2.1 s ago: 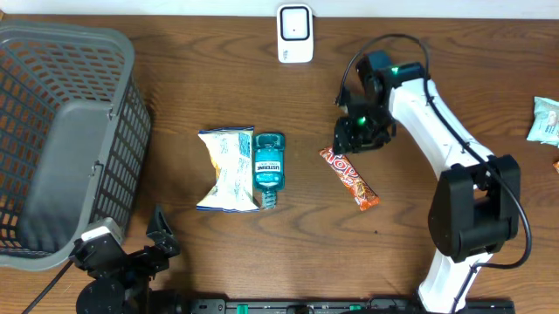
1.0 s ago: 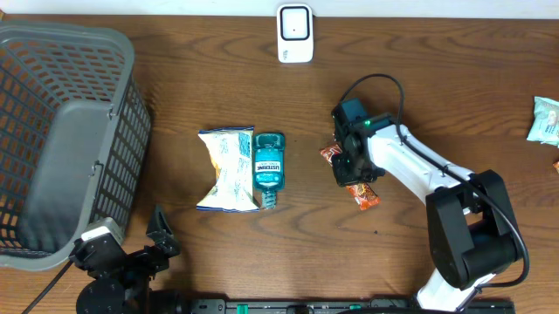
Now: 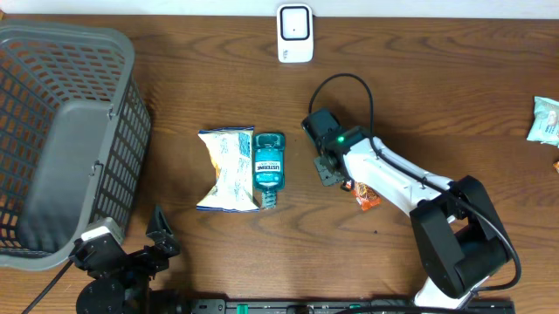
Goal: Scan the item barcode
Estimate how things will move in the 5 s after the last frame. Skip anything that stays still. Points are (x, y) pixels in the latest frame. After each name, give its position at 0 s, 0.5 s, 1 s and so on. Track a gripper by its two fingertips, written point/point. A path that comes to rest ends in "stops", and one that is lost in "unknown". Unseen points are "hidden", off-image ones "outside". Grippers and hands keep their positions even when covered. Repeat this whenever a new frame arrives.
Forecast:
red candy bar: (350, 179) (336, 183) (322, 187) (309, 187) (307, 164) (314, 125) (321, 80) (325, 48) hidden hidden (521, 112)
robot's right gripper: (333, 171)/(349, 164) (353, 173)/(353, 173) (317, 185)/(317, 185) (303, 184)/(303, 184) (301, 181)/(301, 181) (297, 139)/(297, 139) (324, 65)/(324, 65) (314, 30)/(314, 30) (318, 47)/(318, 47) (446, 77)/(446, 77) (524, 114)/(554, 114)

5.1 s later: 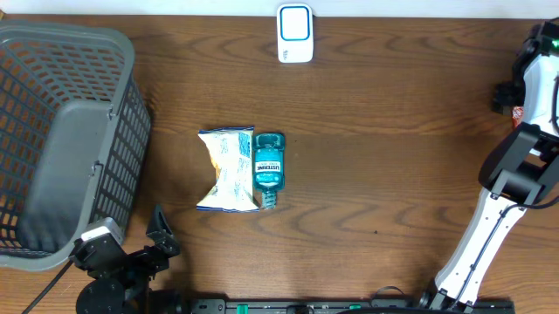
teal mouthwash bottle: (269, 168) (269, 168) (269, 168) (279, 166) (292, 163) (304, 160) (302, 161) (296, 162) (301, 158) (308, 152) (315, 147)
robot's right gripper: (505, 108)/(551, 111) (375, 47)/(417, 59) (251, 155)/(291, 149) (266, 173)/(292, 166) (288, 166)/(298, 161) (298, 162)/(311, 157) (289, 164)/(306, 156) (283, 155)/(294, 150) (276, 153)/(281, 151) (296, 149)/(299, 148) (308, 141)/(310, 139)

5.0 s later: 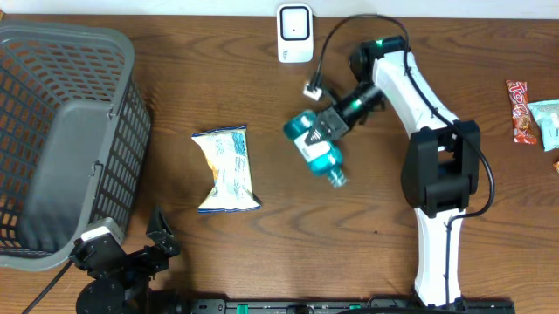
red candy bar: (521, 112) (521, 112) (521, 112) (521, 112) (521, 112) hidden hidden (539, 120) stops
teal mouthwash bottle: (315, 147) hidden hidden (334, 30) (367, 44) (517, 115) stops
white snack bag with blue edges: (227, 169) (227, 169) (227, 169) (227, 169) (227, 169) (227, 169) (227, 169) (227, 169) (226, 172) (249, 179) (266, 182)
robot's right gripper: (308, 141)/(310, 139) (306, 64)/(310, 59) (302, 14)/(306, 8) (310, 16)/(313, 11) (428, 66)/(434, 62) (507, 97)/(529, 96) (413, 57)/(453, 68) (221, 129)/(260, 121) (222, 187)/(247, 172) (254, 172)/(254, 172) (279, 166)/(279, 166)

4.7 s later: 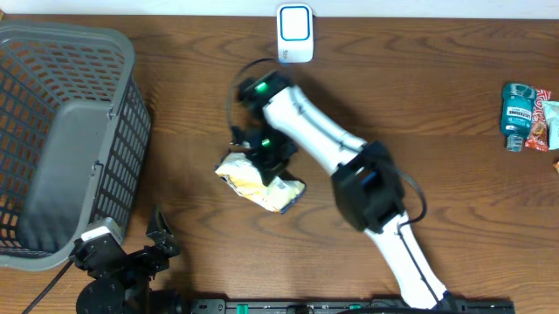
white snack bag with blue edges: (260, 181) (270, 183) (273, 183) (275, 183) (288, 178) (292, 178) (292, 179) (289, 182) (287, 184) stops
robot's right gripper: (266, 184)/(266, 184) (293, 152)/(293, 152) (299, 137)/(299, 137) (276, 185)/(277, 185) (295, 163)/(295, 163) (324, 197)/(324, 197) (331, 178)/(331, 178) (303, 201)/(304, 200) (273, 177)/(295, 163) (282, 198)/(282, 198) (263, 185)/(272, 179)

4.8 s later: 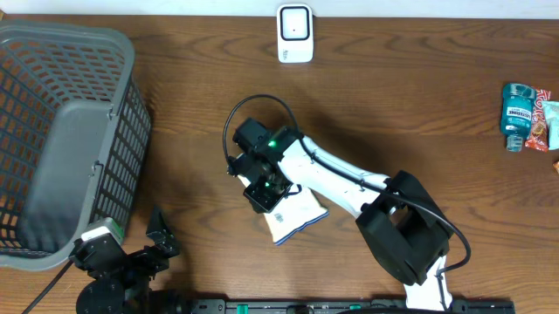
white snack bag with blue edges: (279, 197) (296, 168) (298, 162) (301, 158) (310, 133) (320, 101) (318, 41) (305, 9) (288, 12) (379, 35) (473, 78)
robot's right gripper: (257, 209)/(264, 201) (267, 158)/(302, 149) (298, 144)/(334, 162) (316, 156)/(320, 158) (336, 109)/(337, 109) (342, 100)/(342, 100) (323, 26)/(324, 26) outside (270, 11)/(270, 11) outside (482, 93)/(483, 93)

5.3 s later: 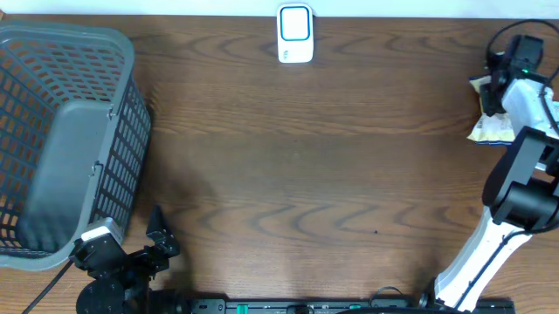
robot's right gripper: (506, 100)/(515, 98) (506, 50)/(556, 58) (436, 10)/(473, 15) (390, 45)/(442, 40) (395, 96)/(450, 90) (392, 106)/(448, 88) (392, 136)/(446, 122) (404, 164)/(457, 157) (406, 173)/(457, 168) (404, 179)/(453, 176) (405, 179)/(453, 176)

